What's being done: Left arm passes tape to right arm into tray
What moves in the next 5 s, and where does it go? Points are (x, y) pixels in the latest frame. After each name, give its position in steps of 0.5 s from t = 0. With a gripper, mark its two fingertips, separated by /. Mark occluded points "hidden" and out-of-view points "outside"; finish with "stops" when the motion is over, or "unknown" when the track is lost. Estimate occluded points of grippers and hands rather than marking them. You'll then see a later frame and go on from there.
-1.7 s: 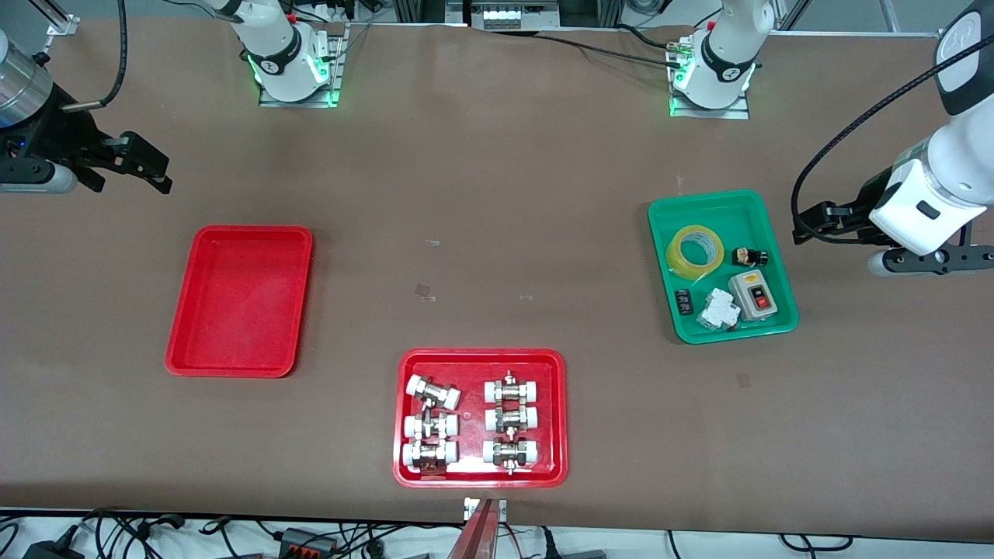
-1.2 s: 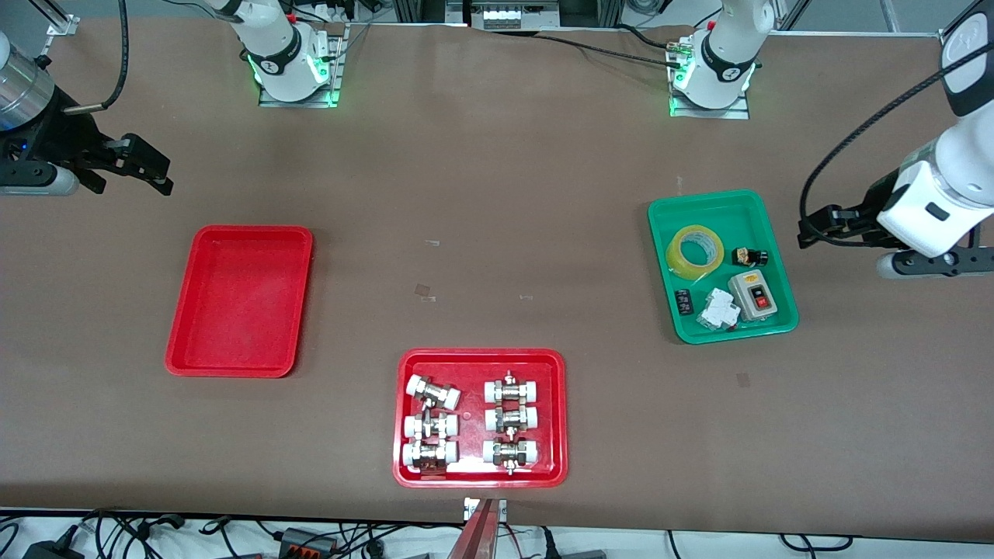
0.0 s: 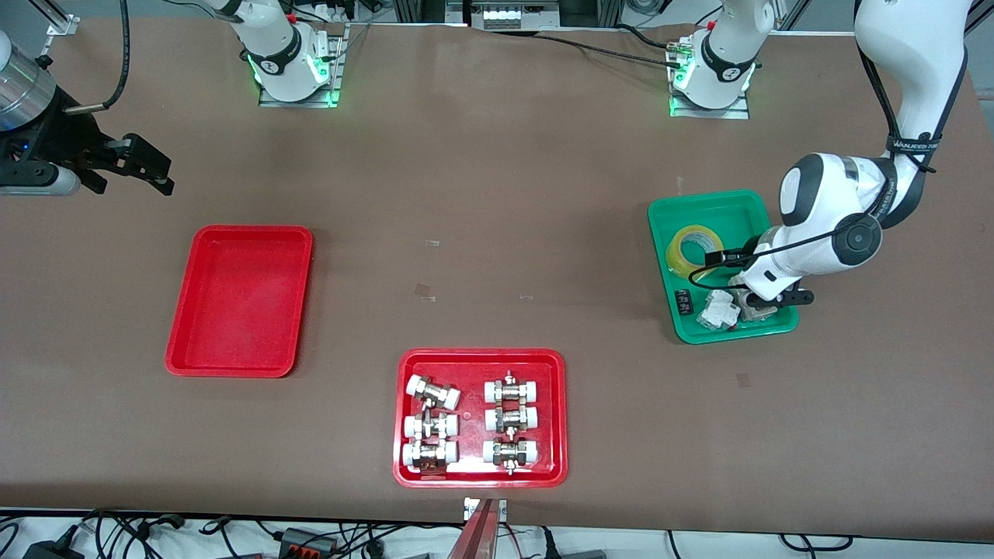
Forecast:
yellow tape roll: (696, 252) (696, 252) (696, 252) (696, 252) (697, 257) (699, 263) (680, 272) (572, 295) (477, 318) (460, 333) (459, 341)
robot's left gripper: (708, 261)/(748, 259) (702, 252)/(741, 250) (701, 252)/(740, 250) (703, 253)/(731, 252) (711, 254)/(720, 254) (737, 258)/(747, 258) (700, 271)/(711, 272) (567, 314)/(575, 309) (483, 299)/(489, 290) (467, 309)/(469, 298) (459, 318)/(460, 306)
robot's right gripper: (106, 189)/(168, 190) (106, 189)/(168, 190) (106, 189)/(168, 190) (107, 189)/(168, 190) (107, 189)/(168, 190) (107, 189)/(169, 190) (107, 189)/(169, 190) (107, 186)/(169, 188) (140, 188)/(196, 188) (238, 214)/(278, 206) (342, 284)/(374, 277)

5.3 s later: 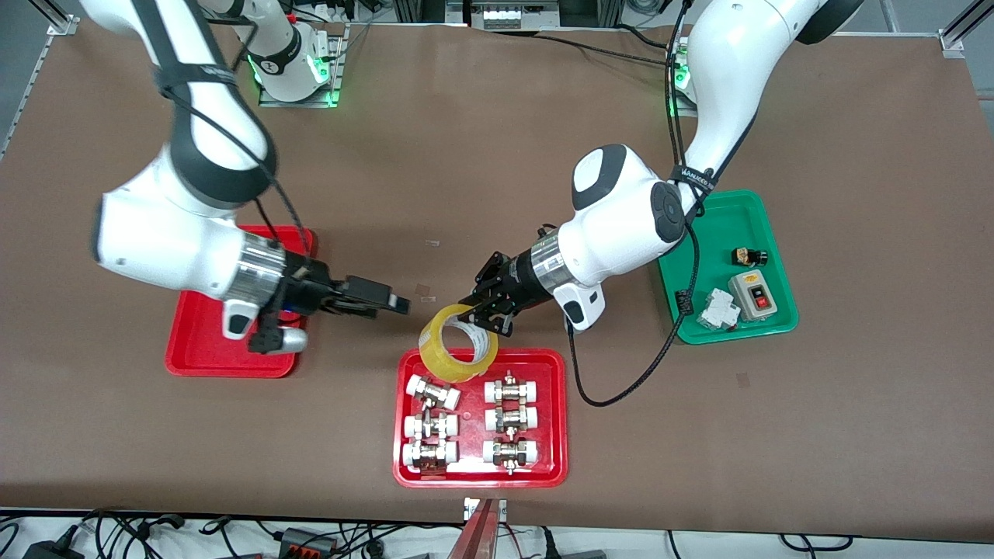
yellow tape roll: (458, 343) (457, 343) (458, 343) (460, 345) (437, 352) (386, 336) (328, 312) (270, 289) (253, 286) (250, 291) (247, 296)
robot's left gripper: (459, 319)/(459, 307) (457, 318)/(458, 306) (458, 319)/(459, 308) (461, 328)/(463, 308) (542, 371)/(561, 330) (712, 309)/(756, 289) (833, 270)/(893, 260) (797, 254)/(858, 246) (794, 243)/(857, 236) stops
robot's right gripper: (378, 314)/(408, 309) (414, 336)/(447, 331) (423, 344)/(443, 338) (425, 343)/(445, 337) (412, 349)/(432, 344) (301, 331)/(316, 326) (225, 302)/(235, 293) (227, 290)/(233, 279) (226, 298)/(237, 281) (198, 320)/(222, 290) (141, 293)/(188, 265)

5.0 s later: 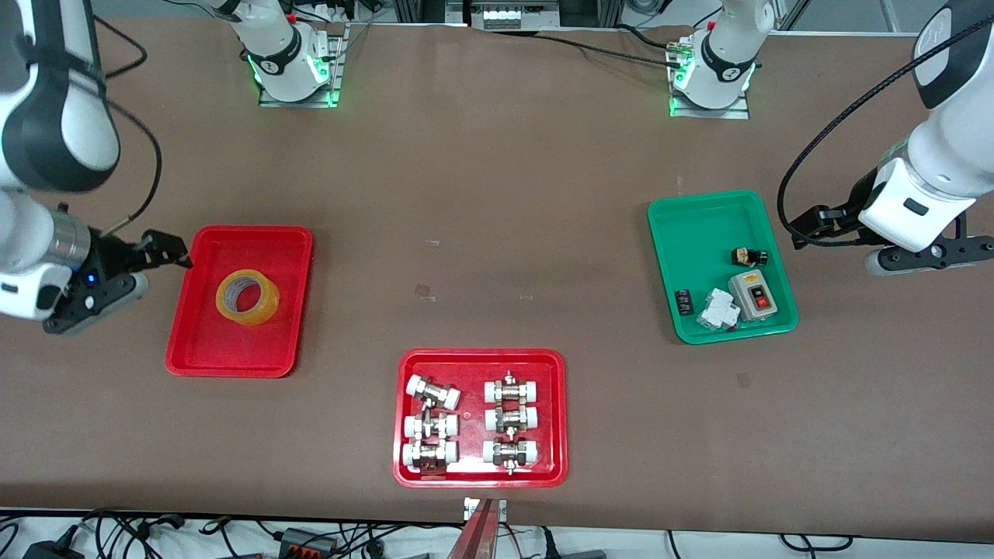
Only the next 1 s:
robot's right gripper: (140, 291)/(188, 264) (125, 216)/(184, 206) (114, 186)/(175, 183)

